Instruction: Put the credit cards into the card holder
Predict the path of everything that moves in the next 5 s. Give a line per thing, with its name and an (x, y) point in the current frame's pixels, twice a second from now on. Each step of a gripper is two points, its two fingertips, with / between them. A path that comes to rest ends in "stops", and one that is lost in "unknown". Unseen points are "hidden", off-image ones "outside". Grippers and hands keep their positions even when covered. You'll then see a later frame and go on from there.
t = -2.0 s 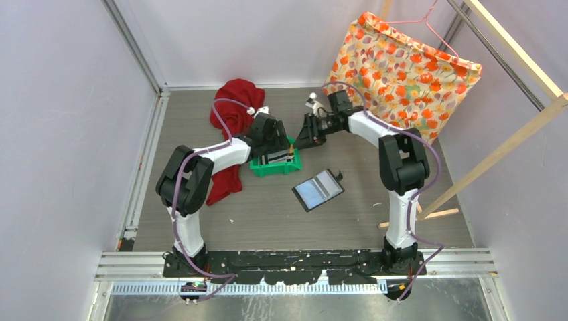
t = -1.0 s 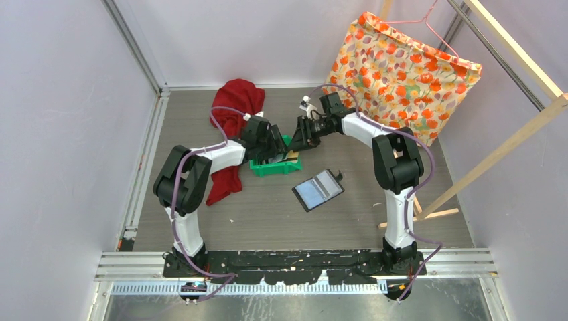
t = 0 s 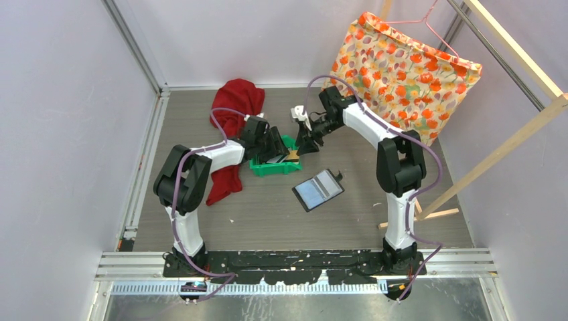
orange card with black stripe: (290, 156) (290, 157) (290, 157) (290, 158) (288, 157) (287, 154) (288, 146) (285, 139) (284, 141) (282, 145) (281, 146)
white credit card: hidden hidden hidden hidden hidden (287, 157) (287, 149) (284, 143) (283, 144) (282, 147) (280, 149)
robot's left gripper: (278, 157)/(289, 153) (279, 158)/(289, 153) (280, 158)/(290, 153) (280, 158)/(290, 154) (275, 157)/(287, 151) (267, 151)/(279, 145) (259, 144)/(271, 139) (266, 147)/(274, 141) (270, 144)/(274, 138) stops
robot's right gripper: (297, 154)/(295, 146) (296, 147)/(301, 145) (296, 156)/(302, 156) (297, 156)/(298, 157) (295, 154)/(295, 154) (295, 150)/(295, 150) (297, 143)/(297, 143) (294, 137)/(294, 137) (293, 137)/(293, 137) (291, 143)/(291, 143) (293, 146)/(298, 148)

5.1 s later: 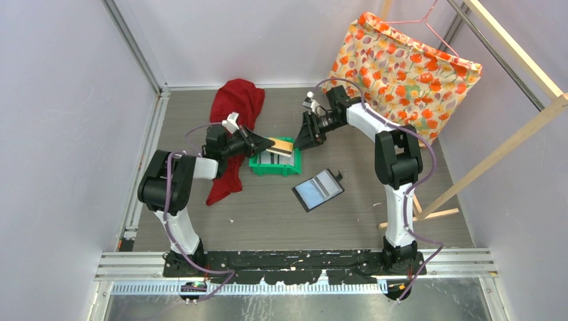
orange card with black stripe: (280, 146) (277, 146) (276, 144) (276, 141) (277, 138) (279, 135) (282, 133) (285, 142) (285, 155) stops
white credit card: (280, 149) (277, 149) (276, 147) (277, 143) (278, 141) (280, 138) (283, 134) (284, 136) (284, 145) stops
robot's right gripper: (294, 147)/(299, 149) (288, 149)/(292, 154) (284, 144)/(287, 150) (284, 146)/(287, 152) (285, 150)/(288, 155) (286, 142)/(288, 147) (290, 134)/(291, 140) (292, 137)/(293, 142) (303, 133)/(306, 139) (291, 144)/(296, 149) (292, 142)/(292, 142)

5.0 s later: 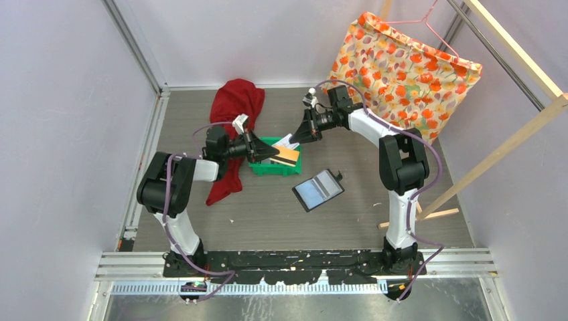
orange card with black stripe: (286, 156) (281, 159) (277, 162) stops
white credit card: (285, 144) (284, 144) (284, 144) (301, 159) (317, 191) (316, 204) (313, 209) (311, 207) stops
robot's left gripper: (278, 152)/(278, 151) (275, 148)/(275, 147) (263, 146)/(267, 143) (233, 126)/(250, 127) (261, 161)/(273, 165) (299, 207)/(312, 214) (307, 202)/(313, 206) (295, 215)/(301, 219) (301, 211)/(304, 213) (303, 213)/(303, 213) (308, 214)/(309, 214)
robot's right gripper: (291, 142)/(292, 142) (287, 139)/(288, 139) (287, 137)/(287, 137) (304, 143)/(304, 143) (322, 185)/(322, 185) (318, 196)/(318, 196) (315, 202)/(314, 201) (314, 199)/(314, 199) (312, 197)/(312, 197) (325, 183)/(325, 180) (331, 168)/(340, 169)

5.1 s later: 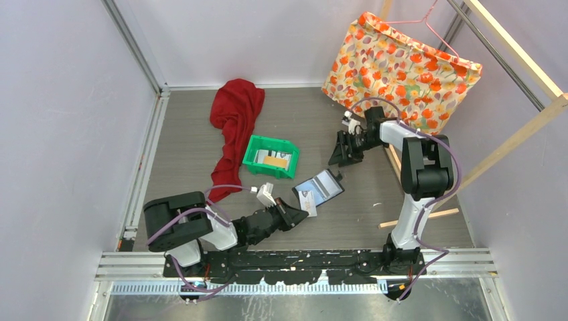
open black card holder: (318, 190) (316, 193) (314, 195) (312, 199) (309, 204) stops
robot's right gripper: (329, 164)/(338, 166) (324, 175)/(330, 175) (323, 185)/(328, 185) (322, 187)/(327, 186) (319, 191)/(324, 190) stops

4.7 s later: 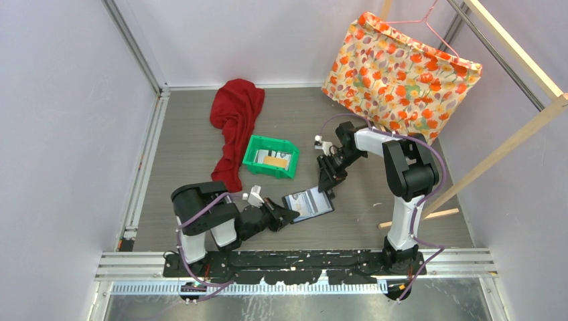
white credit card: (300, 206) (300, 205) (303, 202) (303, 204) (306, 202) (309, 200) (313, 200) (313, 200) (313, 200) (315, 200) (320, 200)
robot's left gripper: (299, 212)/(299, 212) (300, 211)/(300, 210) (303, 211)/(303, 210) (304, 213)/(304, 213) (305, 210)/(305, 209) (308, 207)/(308, 206) (312, 209)/(313, 207) (305, 211)/(311, 206) (302, 206)/(306, 204) (304, 204)/(310, 201) (314, 204)/(320, 201)

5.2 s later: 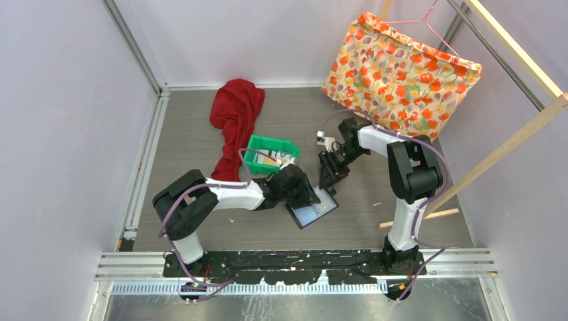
robot's left gripper: (312, 203)/(319, 200) (288, 187)/(299, 187) (257, 187)/(276, 188) (245, 168)/(264, 166) (268, 150)/(285, 148) (275, 151)/(293, 152) (277, 155)/(294, 157) (280, 157)/(294, 158) (286, 156)/(296, 154) stops
robot's right gripper: (321, 187)/(327, 186) (327, 180)/(331, 175) (321, 211)/(320, 208) (317, 185)/(318, 181) (315, 169)/(317, 167) (316, 165)/(319, 164) (317, 165)/(319, 164) (317, 165)/(319, 164) (316, 165)/(319, 164) (303, 162)/(306, 163) (291, 165)/(295, 168)

